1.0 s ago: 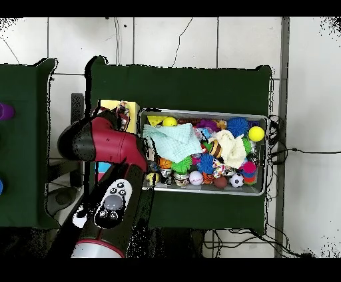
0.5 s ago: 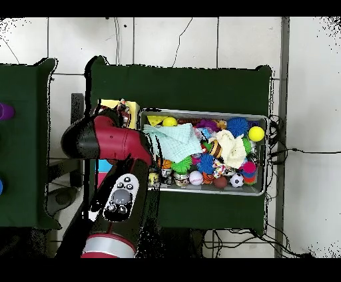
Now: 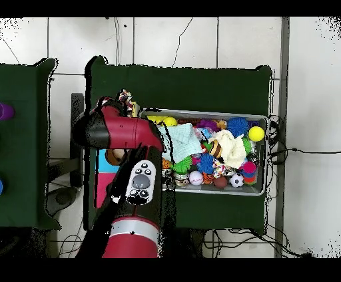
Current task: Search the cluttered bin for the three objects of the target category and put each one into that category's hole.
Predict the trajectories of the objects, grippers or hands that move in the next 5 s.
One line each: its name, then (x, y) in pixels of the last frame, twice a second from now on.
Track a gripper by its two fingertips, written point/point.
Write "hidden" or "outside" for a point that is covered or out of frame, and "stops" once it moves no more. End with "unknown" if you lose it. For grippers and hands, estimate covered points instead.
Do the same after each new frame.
multicolored knotted rope toy: (125, 102) (126, 99) (126, 99) (126, 100) (126, 102) (127, 112) (125, 118) (123, 119) (120, 120) stops
gripper: (125, 97)/(125, 97) (126, 95)/(126, 95) (125, 96)/(125, 96) (125, 97)/(125, 97) (125, 99)/(125, 99) (126, 112)/(126, 112) (125, 117)/(125, 117) (123, 119)/(123, 119) (120, 121)/(120, 121) stops

